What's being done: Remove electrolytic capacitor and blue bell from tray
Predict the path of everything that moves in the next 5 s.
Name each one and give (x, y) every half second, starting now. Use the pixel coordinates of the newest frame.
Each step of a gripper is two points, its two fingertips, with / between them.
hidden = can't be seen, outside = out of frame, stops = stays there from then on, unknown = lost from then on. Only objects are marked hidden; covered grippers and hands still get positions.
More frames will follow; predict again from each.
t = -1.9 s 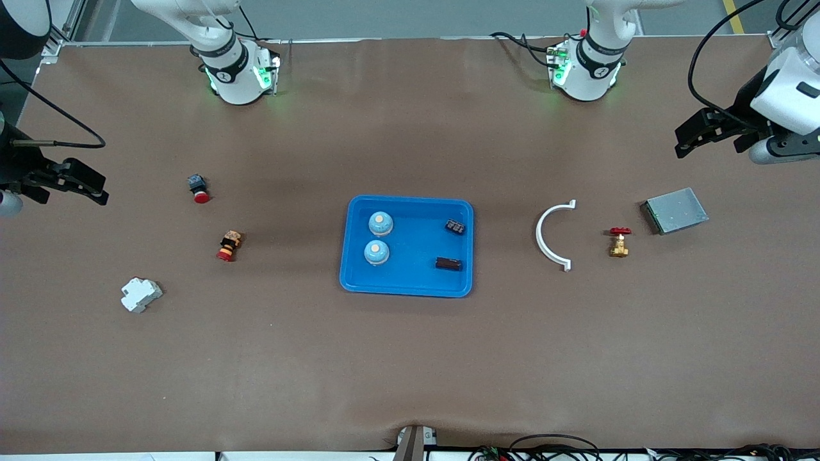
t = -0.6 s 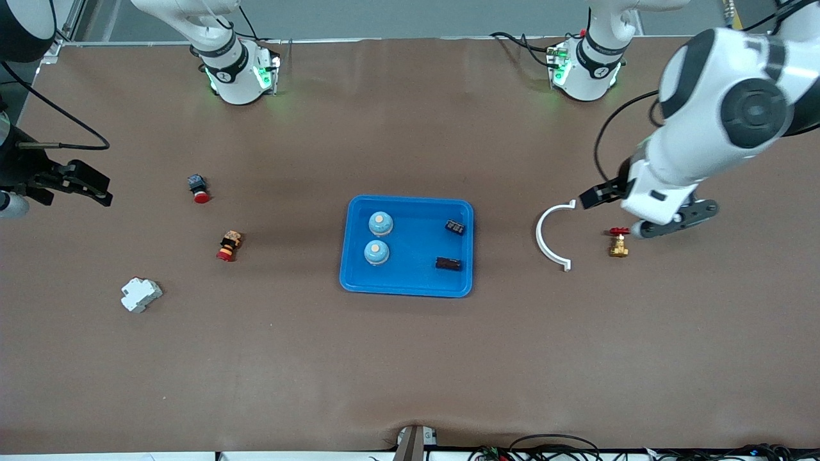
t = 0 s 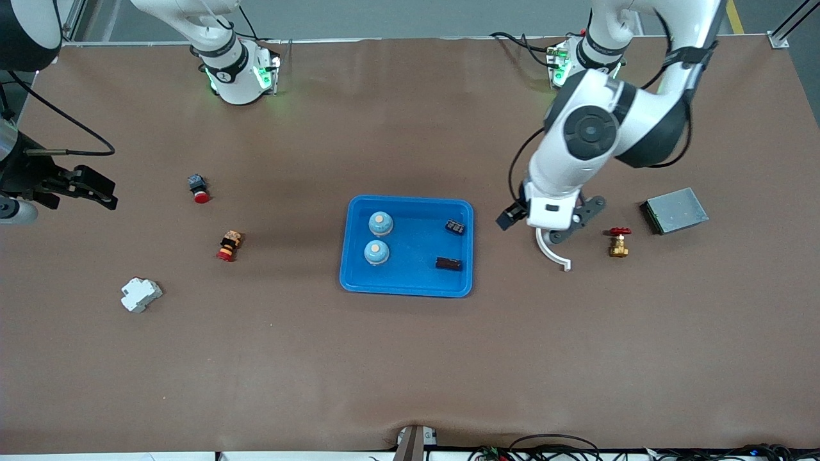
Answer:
small black electrolytic capacitor: (455, 227) hidden hidden hidden hidden hidden hidden hidden (583, 239) hidden (583, 239)
robot's left gripper: (507, 223)/(537, 199) (461, 227)/(486, 201) (443, 227)/(458, 206) (444, 233)/(455, 214) (447, 234)/(453, 224) (480, 242)/(485, 231) (541, 241)/(548, 230) (578, 244)/(584, 234) (579, 243)/(588, 228) (570, 258)/(588, 231) (535, 262)/(551, 238)
robot's right gripper: (62, 205)/(115, 205) (143, 201)/(193, 204) (236, 192)/(282, 193) (282, 208)/(324, 212) (324, 213)/(363, 217) (344, 217)/(380, 219) (357, 215)/(391, 216) (360, 218)/(394, 218) stops

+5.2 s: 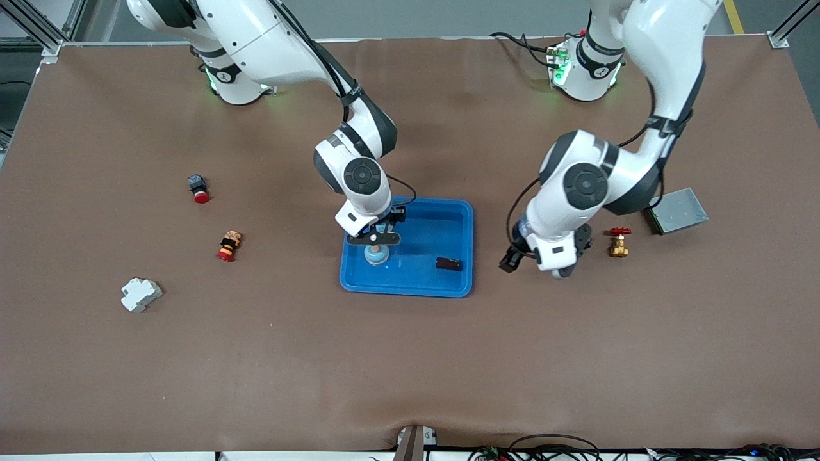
blue bell: hidden hidden hidden (283, 226) (189, 245) (169, 269) (176, 273) (182, 268) (185, 266) stops
dark brown electrolytic capacitor: (448, 264) (448, 264) (448, 264) (448, 264) (451, 265) (474, 274) (533, 270) (596, 262) (627, 262) (642, 263) (641, 264)
robot's left gripper: (505, 264)/(518, 241) (461, 274)/(469, 251) (445, 273)/(450, 253) (446, 271)/(450, 257) (444, 271)/(447, 261) (468, 281)/(471, 270) (531, 274)/(537, 265) (595, 265)/(603, 257) (624, 265)/(633, 260) (642, 263)/(652, 260) (637, 265)/(656, 259)
robot's right gripper: (367, 221)/(394, 221) (369, 223)/(391, 223) (355, 214)/(379, 214) (271, 212)/(299, 205) (165, 252)/(192, 238) (148, 280)/(170, 263) (163, 281)/(183, 264) (169, 274)/(188, 259) (171, 272)/(190, 257) stops

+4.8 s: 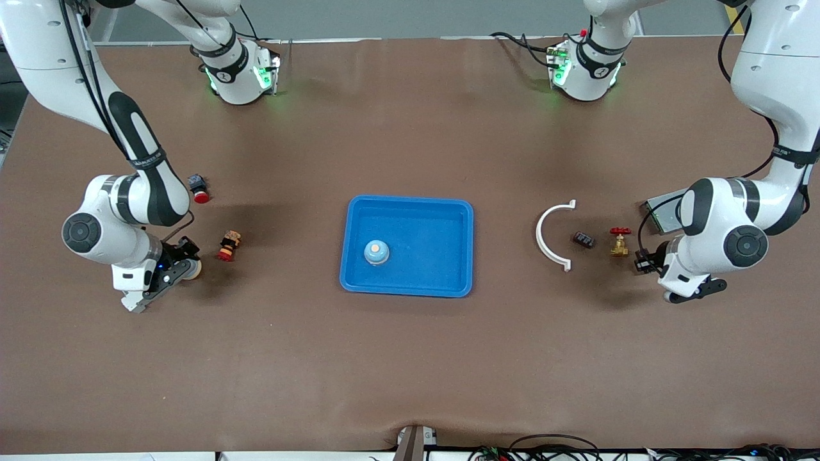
robot's left gripper: (640, 263)/(652, 259) (637, 271)/(670, 261) (657, 257)/(698, 247) (680, 217)/(729, 203) (697, 197)/(749, 186) (724, 165)/(781, 159) (713, 152)/(771, 148) stops
robot's right gripper: (176, 274)/(195, 258) (165, 272)/(193, 251) (187, 247)/(224, 235) (249, 233)/(286, 230) (314, 231)/(350, 233) (341, 242)/(376, 246) (352, 248)/(386, 252) (350, 253)/(383, 256) (355, 252)/(388, 254) (361, 250)/(394, 251) (364, 250)/(395, 251)

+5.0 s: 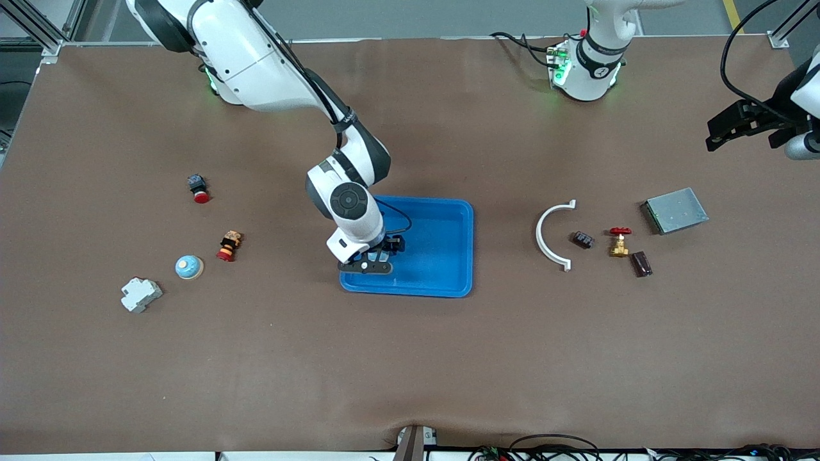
blue bell: hidden hidden hidden hidden (253, 259) (230, 271) (244, 274) stops
robot's right gripper: (364, 250)/(395, 251) (368, 253)/(391, 253) (364, 247)/(388, 247) (301, 239)/(329, 235) (234, 256)/(261, 247) (214, 272)/(239, 261) (235, 277)/(258, 266) (234, 279)/(255, 267) (237, 281)/(257, 270) stops

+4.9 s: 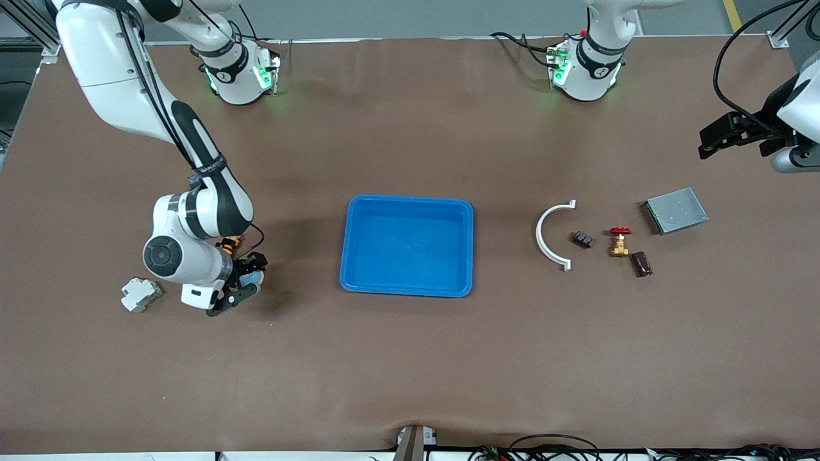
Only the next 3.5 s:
robot's right gripper: (235, 283)/(261, 268) (231, 285)/(261, 269) (215, 276)/(248, 261) (177, 259)/(216, 245) (112, 237)/(158, 228) (72, 215)/(123, 208) (47, 193)/(102, 186) (47, 187)/(99, 184)

